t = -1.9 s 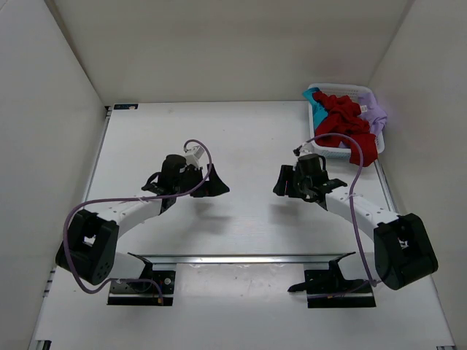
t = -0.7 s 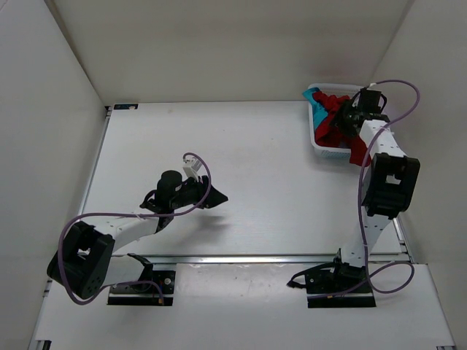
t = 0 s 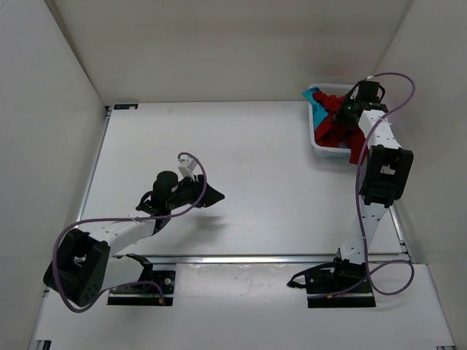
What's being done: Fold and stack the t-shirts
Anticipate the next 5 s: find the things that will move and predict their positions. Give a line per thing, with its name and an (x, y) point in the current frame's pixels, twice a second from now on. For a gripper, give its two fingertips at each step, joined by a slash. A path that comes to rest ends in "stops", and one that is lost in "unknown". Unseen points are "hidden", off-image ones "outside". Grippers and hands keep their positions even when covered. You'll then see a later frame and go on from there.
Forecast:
red t-shirt: (343, 127) (347, 117) (294, 122) (249, 200) (230, 185) (212, 165) (197, 148) (217, 176) (226, 192) (224, 193) (221, 193)
robot's left gripper: (219, 195)/(224, 195) (215, 192)/(219, 192) (199, 183)/(206, 181) (197, 201)/(209, 199) (197, 219)/(209, 220) (207, 197)/(207, 197) (142, 94)/(142, 94) (164, 97)/(164, 97) (244, 220)/(250, 224) (179, 185)/(184, 184) (165, 208)/(173, 204)
robot's right gripper: (332, 120)/(334, 122) (336, 70)/(338, 71) (319, 30)/(320, 28) (288, 128)/(288, 129) (290, 123)/(291, 124) (271, 122)/(272, 122) (219, 61)/(220, 61) (274, 108)/(276, 109) (283, 149)/(287, 150) (230, 210)/(233, 208) (226, 208)/(238, 200)

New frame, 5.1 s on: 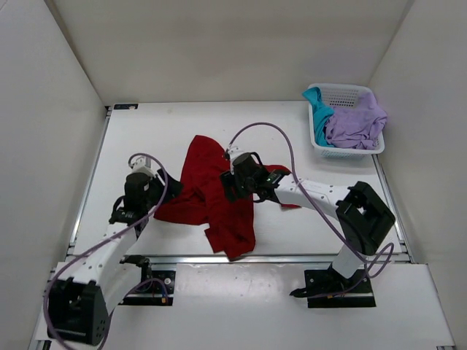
red t-shirt: (220, 193) (220, 193) (221, 192) (222, 183) (225, 170) (225, 170) (224, 171) (225, 174) (226, 175) (215, 177) (207, 180)
robot's left gripper: (169, 190)/(181, 185) (171, 187)/(181, 180) (187, 183)/(187, 183) (175, 183)/(175, 183) (171, 184)/(175, 182) (183, 189)/(185, 187) (180, 185)/(180, 185) (176, 179)/(176, 179) (206, 195)/(206, 195) (161, 175)/(161, 175) (154, 169)/(154, 169)
robot's right gripper: (226, 195)/(240, 187) (248, 182)/(259, 181) (244, 187)/(251, 187) (239, 158)/(240, 158) (235, 154)/(241, 153) (215, 184)/(224, 178) (227, 176)/(229, 174) (287, 165)/(289, 165) (288, 153)/(290, 154) (229, 146)/(231, 145) (291, 199)/(292, 199)

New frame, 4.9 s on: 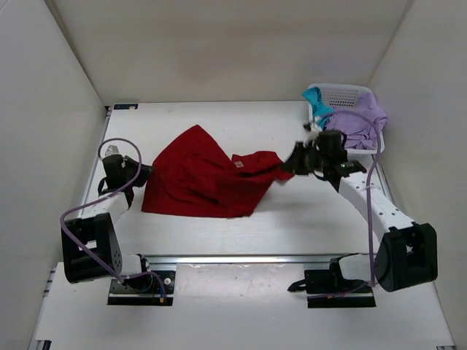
red t-shirt: (207, 179) (211, 183) (211, 183) (211, 183) (213, 181) (223, 184) (225, 185) (223, 182) stops
robot's left gripper: (153, 168)/(153, 168) (155, 168)/(157, 165) (184, 178)/(189, 175) (210, 198)/(214, 197) (217, 200)/(220, 199) (211, 174)/(214, 173) (200, 182)/(204, 180) (159, 206)/(166, 199) (154, 217)/(157, 211) (144, 220)/(148, 215) (148, 222)/(153, 214)
robot's right gripper: (278, 168)/(280, 168) (290, 181)/(300, 184) (233, 203)/(242, 199) (230, 210)/(240, 205) (236, 206)/(238, 205) (268, 240)/(270, 239) (269, 210)/(281, 209) (269, 179)/(273, 180) (269, 174)/(278, 175) (261, 192)/(270, 192) (257, 196)/(266, 195)

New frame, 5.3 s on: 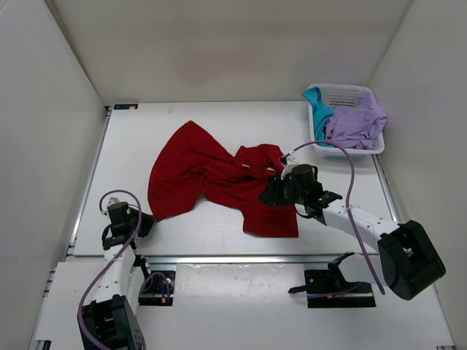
red t-shirt: (221, 182) (225, 180) (227, 179) (228, 179) (228, 160) (218, 146) (212, 147) (219, 133) (220, 117) (216, 154) (215, 112)
robot's left gripper: (155, 218)/(155, 218) (149, 194)/(149, 194) (154, 186)/(154, 186) (159, 183)/(159, 183) (162, 120)/(162, 120) (98, 68)/(98, 68) (126, 85)/(126, 85) (117, 79)/(117, 79) (87, 54)/(87, 54) (130, 74)/(130, 74) (125, 68)/(125, 68)
robot's right gripper: (258, 198)/(267, 197) (279, 216)/(290, 217) (294, 229)/(305, 230) (293, 230)/(297, 231) (295, 140)/(297, 141) (323, 54)/(327, 54) (306, 41)/(310, 41) (292, 36)/(296, 35) (321, 19)/(327, 19) (299, 36)/(302, 36) (299, 38)/(302, 38)

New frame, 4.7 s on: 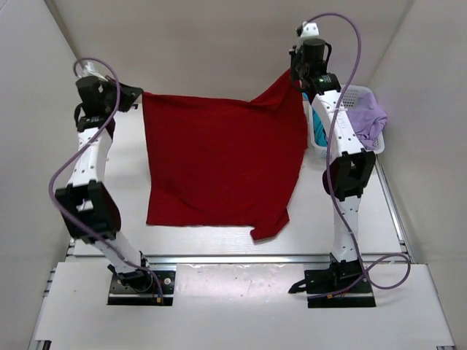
red t-shirt: (224, 158) (210, 84) (213, 136) (217, 162) (218, 166) (216, 162) (216, 155) stops
robot's left gripper: (141, 89)/(141, 89) (95, 47)/(95, 47) (129, 147)/(129, 147) (140, 189)/(140, 189) (141, 193)/(141, 193) (137, 185)/(137, 185) (130, 171)/(130, 171) (133, 168)/(133, 168) (134, 167)/(136, 164) (154, 185)/(156, 181) (155, 193)/(157, 188)
robot's right gripper: (293, 66)/(295, 66) (312, 7)/(316, 6) (293, 151)/(296, 151) (291, 217)/(294, 217) (298, 225)/(300, 226) (292, 183)/(294, 183) (285, 143)/(287, 144) (285, 137)/(287, 138) (286, 140)/(290, 141) (292, 188)/(300, 191) (290, 180)/(294, 182)

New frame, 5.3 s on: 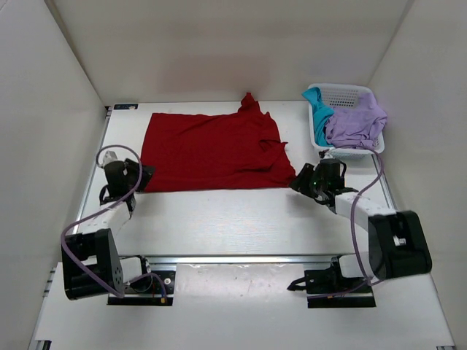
red t-shirt: (216, 152) (216, 152) (216, 152) (216, 152) (216, 152) (216, 152) (216, 152) (217, 152) (222, 158) (223, 165) (223, 168)
robot's left gripper: (149, 173)/(153, 168) (136, 168)/(142, 161) (134, 171)/(140, 165) (138, 168)/(141, 165) (139, 167)/(139, 167) (142, 155)/(142, 155) (146, 163)/(146, 163) (148, 161)/(148, 161) (148, 164)/(148, 164) (148, 183)/(148, 183) (157, 185)/(157, 185)
robot's right gripper: (290, 184)/(297, 187) (285, 155)/(293, 158) (281, 158)/(288, 160) (280, 156)/(288, 159) (283, 150)/(292, 153) (280, 139)/(290, 144) (280, 144)/(285, 146) (291, 152)/(293, 153) (299, 199)/(301, 200) (294, 227)/(301, 230) (286, 187)/(289, 187)

